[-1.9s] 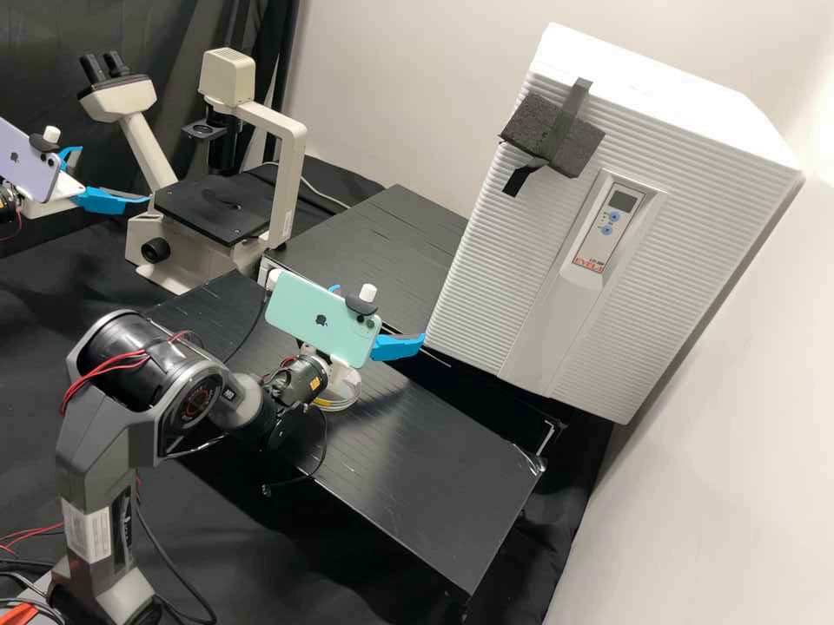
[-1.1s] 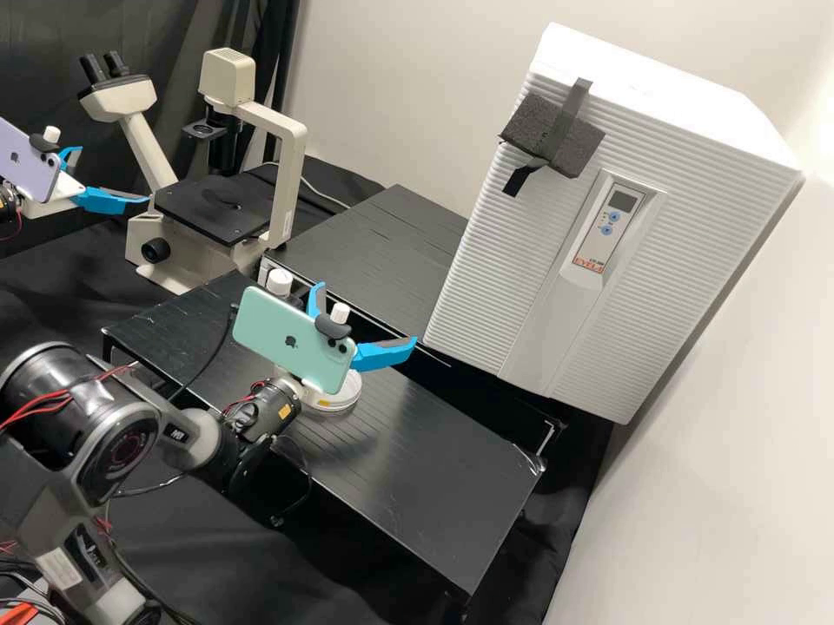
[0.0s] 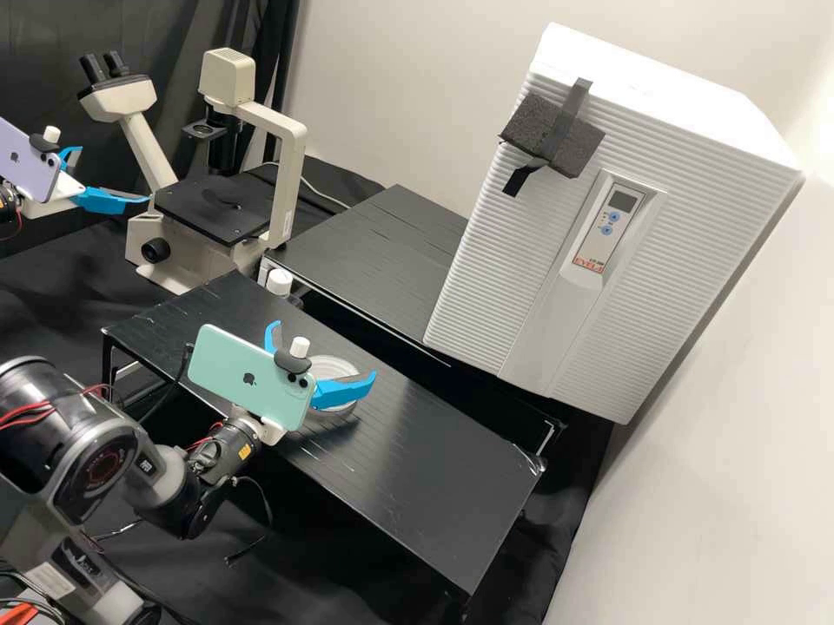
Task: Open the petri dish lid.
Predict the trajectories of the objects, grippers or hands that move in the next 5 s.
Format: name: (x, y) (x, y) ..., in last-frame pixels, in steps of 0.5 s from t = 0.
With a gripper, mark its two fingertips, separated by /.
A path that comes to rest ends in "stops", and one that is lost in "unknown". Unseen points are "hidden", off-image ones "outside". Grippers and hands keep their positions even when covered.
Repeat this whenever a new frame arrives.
robot's right gripper: (370, 380)/(273, 329) (371, 387)/(277, 335) (366, 376)/(290, 335) (366, 373)/(290, 333) (364, 370)/(288, 333) (370, 372)/(295, 334) (377, 378)/(285, 332) (379, 380)/(288, 332) (379, 380)/(288, 332) (379, 379)/(288, 331) (387, 392)/(298, 340)

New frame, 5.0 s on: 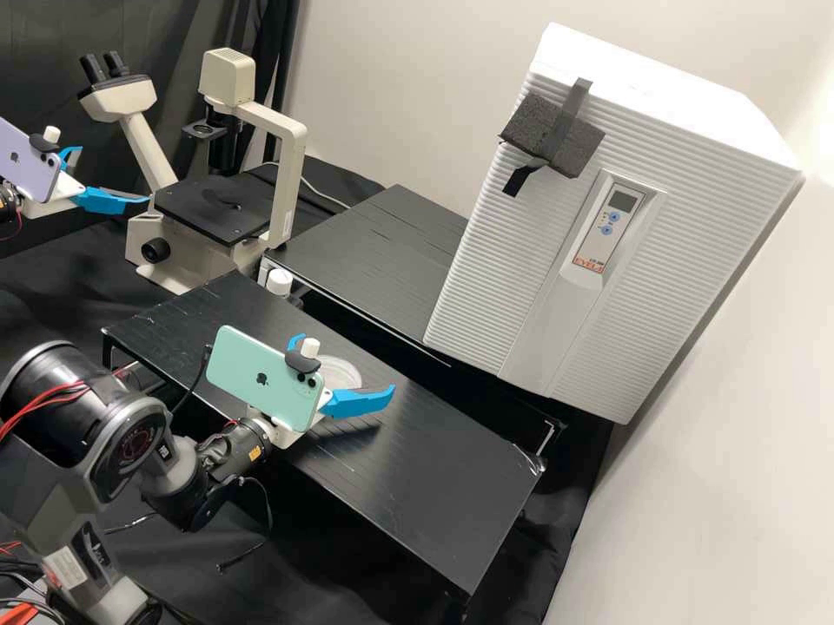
robot's right gripper: (387, 392)/(298, 340) (384, 395)/(295, 343) (377, 381)/(283, 332) (371, 384)/(277, 341) (372, 383)/(279, 341) (376, 387)/(284, 346) (370, 376)/(294, 345) (371, 373)/(296, 343) (371, 375)/(296, 344) (369, 373)/(293, 344) (375, 379)/(281, 342)

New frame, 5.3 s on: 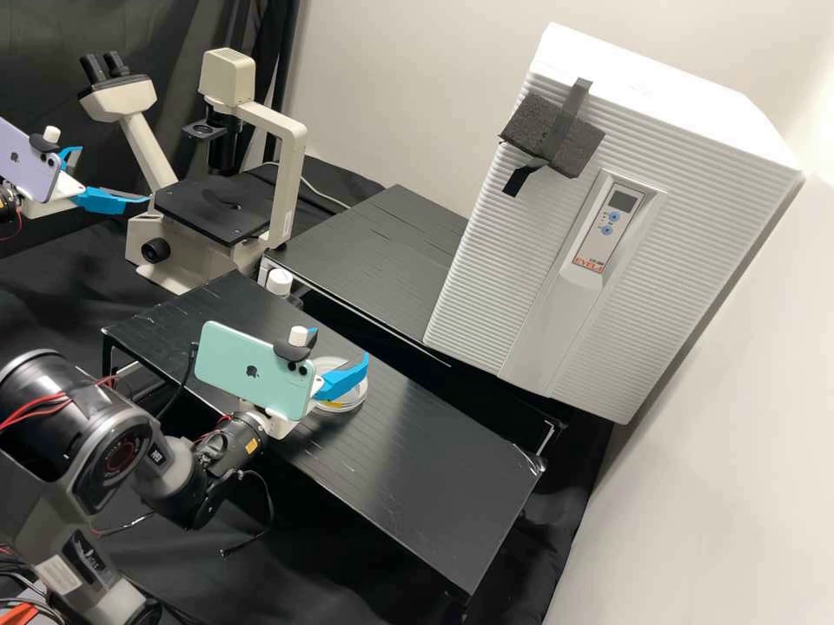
robot's right gripper: (379, 376)/(284, 332) (378, 380)/(284, 335) (387, 394)/(297, 345) (386, 403)/(296, 351) (390, 395)/(296, 346) (380, 391)/(284, 348) (382, 393)/(287, 350) (376, 387)/(299, 351) (376, 389)/(299, 353) (377, 390)/(300, 353) (374, 383)/(295, 343)

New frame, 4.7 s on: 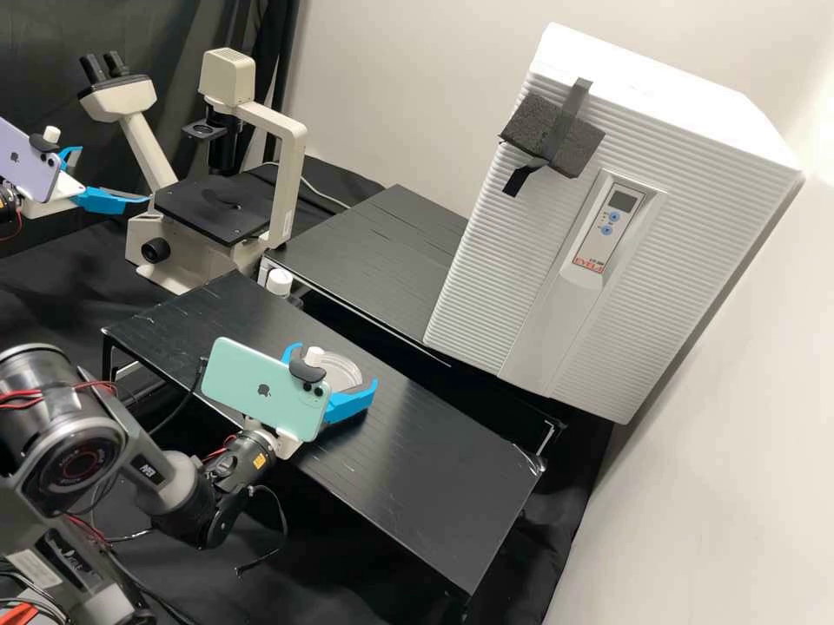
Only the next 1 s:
clear petri dish lid: (331, 378) (339, 372) (376, 407)
robot's right gripper: (373, 389)/(295, 351) (379, 388)/(301, 346) (412, 430)/(346, 367)

